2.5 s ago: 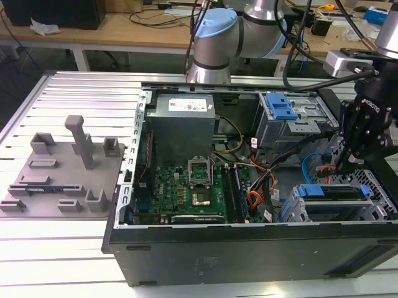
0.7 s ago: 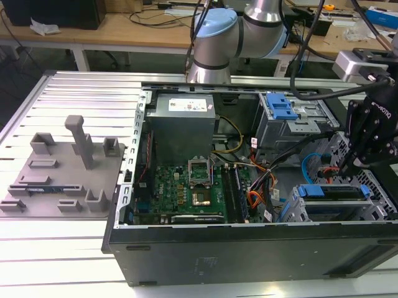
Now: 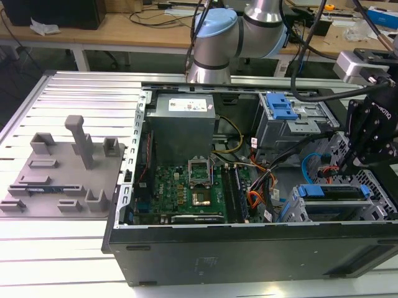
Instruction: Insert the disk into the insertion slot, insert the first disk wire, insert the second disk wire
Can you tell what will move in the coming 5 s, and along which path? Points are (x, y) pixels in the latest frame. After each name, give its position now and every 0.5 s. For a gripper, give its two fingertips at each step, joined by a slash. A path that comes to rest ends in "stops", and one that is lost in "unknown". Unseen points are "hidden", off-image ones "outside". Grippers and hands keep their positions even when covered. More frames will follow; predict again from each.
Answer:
gripper: (347, 168)/(349, 171) (348, 169)/(350, 172) (349, 170)/(351, 173) (350, 172)/(352, 175) (351, 173)/(353, 177) (352, 175)/(354, 178) (352, 176)/(354, 179) stops

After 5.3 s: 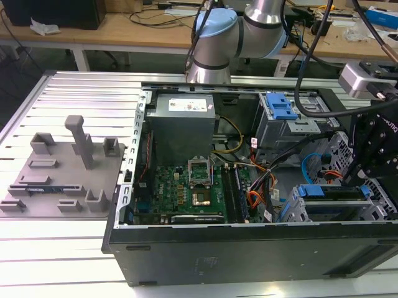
gripper: (352, 179)/(354, 182) (351, 180)/(353, 183) (351, 180)/(353, 183) (350, 181)/(352, 184) (350, 182)/(352, 185) (349, 182)/(351, 186) (349, 183)/(350, 186) (347, 185)/(349, 189) (348, 179)/(354, 189) (354, 168)/(363, 181) (355, 167)/(364, 180)

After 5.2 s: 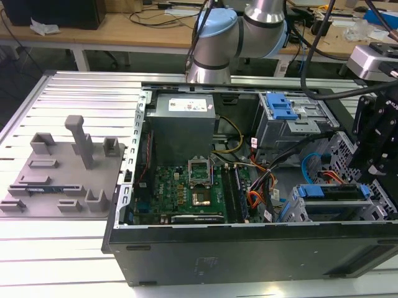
gripper: (355, 167)/(364, 180) (355, 167)/(364, 180) (356, 168)/(364, 181) (356, 168)/(365, 181) (356, 168)/(365, 181) (354, 166)/(363, 179) (342, 148)/(350, 159) (334, 148)/(342, 158) (331, 150)/(339, 159) (331, 151)/(339, 160) (328, 151)/(335, 161)

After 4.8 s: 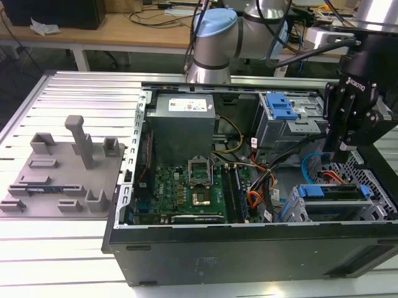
gripper: (330, 151)/(338, 161) (326, 152)/(334, 162) (328, 154)/(336, 163) (324, 153)/(333, 162) (324, 155)/(333, 163) (326, 156)/(332, 162) (324, 157)/(330, 163) (323, 157)/(329, 163) (325, 159)/(327, 161) (327, 159)/(329, 161) (329, 159)/(332, 161)

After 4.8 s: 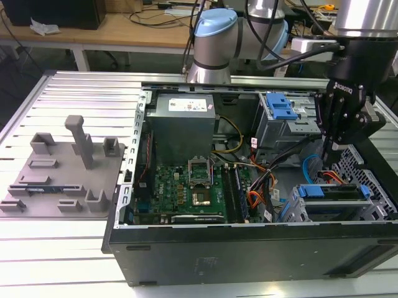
gripper: (329, 159)/(331, 161) (329, 159)/(331, 161) (327, 159)/(329, 161) (323, 155)/(325, 157) (328, 156)/(330, 159) (333, 157)/(334, 160) (335, 162)/(337, 165) (337, 168)/(339, 170) (336, 169)/(338, 171) stops

